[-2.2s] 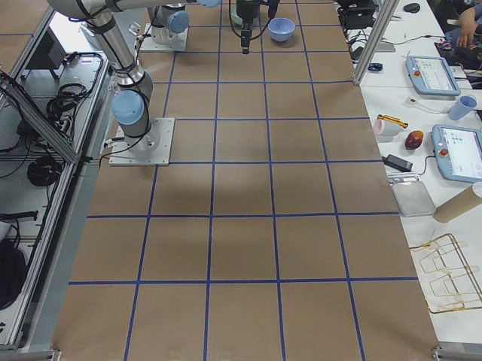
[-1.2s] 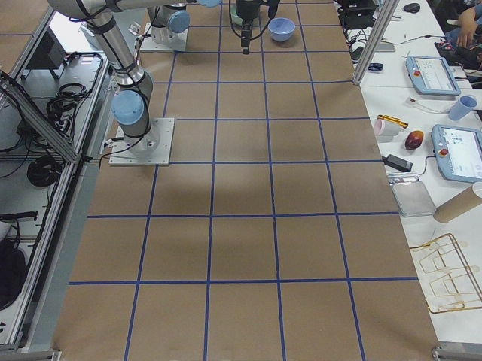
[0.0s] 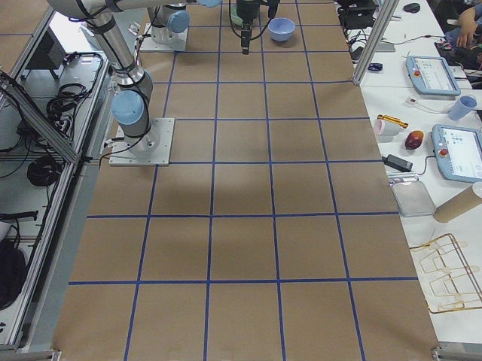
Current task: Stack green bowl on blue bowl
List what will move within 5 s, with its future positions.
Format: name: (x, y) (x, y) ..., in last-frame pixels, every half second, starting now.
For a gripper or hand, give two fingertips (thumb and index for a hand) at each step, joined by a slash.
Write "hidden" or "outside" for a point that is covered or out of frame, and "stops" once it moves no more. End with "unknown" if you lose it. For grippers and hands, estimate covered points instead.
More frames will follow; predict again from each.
green bowl: (243, 14) (244, 12) (244, 10) (249, 7) (259, 3) (269, 2) (277, 4) (281, 8) (286, 13) (284, 18) (282, 24)
right gripper: (242, 11)/(241, 8) (242, 8)/(241, 6) (242, 6)/(242, 4) outside outside outside outside outside (282, 13)/(282, 9) stops
human hand: (458, 41)/(463, 47) (458, 41)/(463, 47) (458, 41)/(463, 47) (464, 40)/(465, 47) (476, 37)/(469, 47) stops

